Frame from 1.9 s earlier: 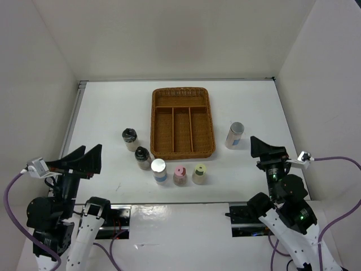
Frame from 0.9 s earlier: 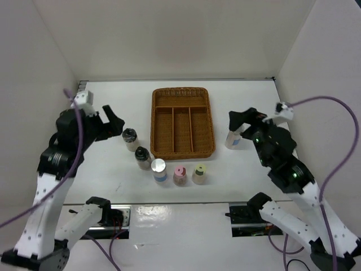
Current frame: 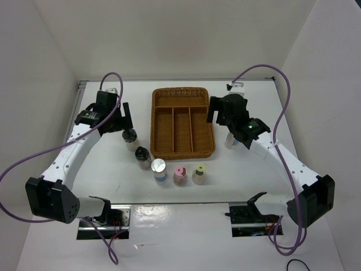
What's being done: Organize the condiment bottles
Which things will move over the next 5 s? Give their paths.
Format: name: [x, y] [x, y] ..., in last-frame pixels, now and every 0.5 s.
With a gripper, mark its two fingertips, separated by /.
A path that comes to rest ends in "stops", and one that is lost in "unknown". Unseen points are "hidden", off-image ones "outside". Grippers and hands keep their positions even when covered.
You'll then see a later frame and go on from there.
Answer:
black-capped jar of white powder: [131, 139] [131, 139] [131, 139] [130, 139] [129, 139] [128, 119] [147, 107] [160, 110] [163, 113] stops
robot's left gripper: [112, 129]/[130, 125] [117, 132]/[133, 130] [119, 132]/[131, 131] [122, 132]/[129, 131] [125, 132]/[127, 131] [123, 112]/[125, 111] [142, 97]/[144, 97] [160, 100]/[162, 100] [161, 103]/[163, 103] [161, 105]/[165, 106] [152, 107]/[170, 109]
robot's right gripper: [210, 113]/[230, 114] [208, 113]/[228, 114] [206, 112]/[225, 113] [205, 111]/[225, 113] [206, 111]/[225, 113] [207, 110]/[227, 113] [226, 105]/[245, 110] [231, 109]/[250, 115] [231, 116]/[250, 123] [229, 127]/[247, 134] [228, 132]/[243, 138]

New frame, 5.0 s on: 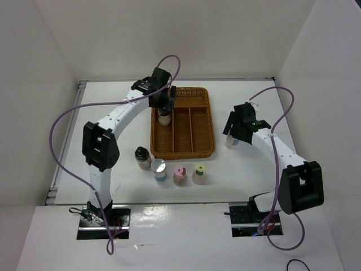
black-capped jar of brown spice: [143, 158] [143, 158] [143, 158] [143, 158] [143, 158] [143, 158] [143, 158] [143, 158] [143, 158] [142, 152] [144, 133]
silver-lidded shaker with small blue label: [235, 135] [234, 134] [216, 99] [200, 107] stops
robot's left gripper: [152, 106]/[170, 108] [131, 98]/[151, 98] [114, 115]/[134, 113] [107, 123]/[127, 120] [111, 129]/[131, 126] [123, 144]/[142, 142] [132, 149]/[150, 149] [135, 150]/[148, 150] [138, 149]/[143, 149] [136, 143]/[142, 143] [139, 124]/[145, 124]
robot's right gripper: [228, 132]/[243, 138] [230, 131]/[242, 136] [215, 97]/[228, 100] [195, 106]/[207, 106] [192, 108]/[204, 108] [192, 107]/[209, 107] [186, 114]/[206, 111] [190, 131]/[209, 130] [189, 148]/[208, 147] [189, 158]/[208, 158] [190, 168]/[209, 168]

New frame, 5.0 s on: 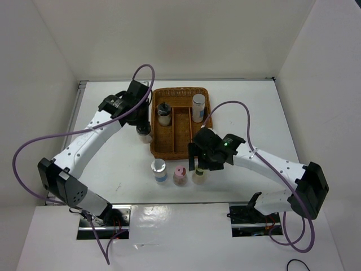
black-capped jar of brown spice: [144, 132] [153, 128] [160, 125] [162, 126] stops
yellow-capped jar: [199, 174] [199, 174] [199, 174] [199, 174] [196, 171] [195, 161] [192, 135] [186, 112] [183, 110] stops
robot's left gripper: [140, 122]/[146, 122] [150, 114]/[156, 114] [156, 115]/[161, 115] [159, 115]/[164, 116] [160, 118]/[165, 118] [155, 117]/[173, 119] [131, 89]/[154, 89] [112, 104]/[135, 101] [113, 112]/[134, 108] [115, 114]/[136, 110] [117, 116]/[138, 111]
robot's right gripper: [190, 169]/[209, 169] [190, 171]/[207, 171] [191, 171]/[206, 171] [193, 173]/[205, 173] [192, 170]/[203, 170] [190, 162]/[202, 161] [189, 135]/[201, 134] [182, 113]/[193, 112] [179, 113]/[189, 111] [178, 116]/[188, 113] [176, 118]/[192, 114]

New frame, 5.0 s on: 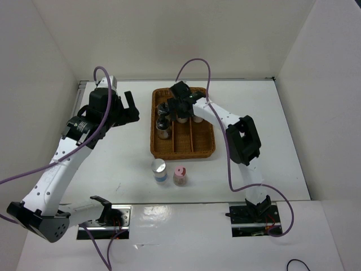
pink-capped jar: [180, 176] [180, 176] [180, 176] [180, 176] [180, 175] [182, 172] [197, 126] [187, 120] [183, 123] stops
robot's left gripper: [117, 116]/[138, 111] [125, 127]/[145, 123] [128, 129]/[147, 126] [127, 130]/[146, 128] [127, 132]/[146, 129] [126, 131]/[146, 129] [125, 133]/[144, 130] [123, 135]/[143, 131] [122, 136]/[142, 132] [122, 136]/[141, 131] [119, 135]/[138, 130]
robot's right gripper: [176, 118]/[192, 114] [172, 131]/[191, 125] [175, 167]/[193, 161] [171, 173]/[187, 168] [173, 175]/[184, 171] [178, 169]/[188, 166] [195, 122]/[206, 122] [183, 116]/[193, 115] [179, 121]/[189, 119] [176, 125]/[193, 120] [172, 119]/[191, 113]

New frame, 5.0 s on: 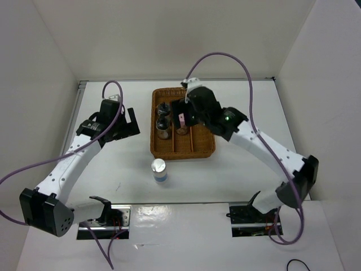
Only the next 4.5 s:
silver-lidded shaker with blue band: [160, 171] [160, 171] [160, 171] [160, 171] [166, 170] [200, 138] [214, 120] [205, 118] [202, 120] [201, 121]
robot's left gripper: [119, 135]/[138, 130] [113, 134]/[131, 128] stops
robot's right gripper: [172, 119]/[191, 113] [154, 171]/[169, 157] [150, 174]/[166, 161] [151, 173]/[163, 163] [158, 173]/[169, 164] [198, 131]/[212, 129] [207, 115]/[220, 114] [199, 111]/[211, 111] [196, 117]/[208, 116] [192, 116]/[209, 115]

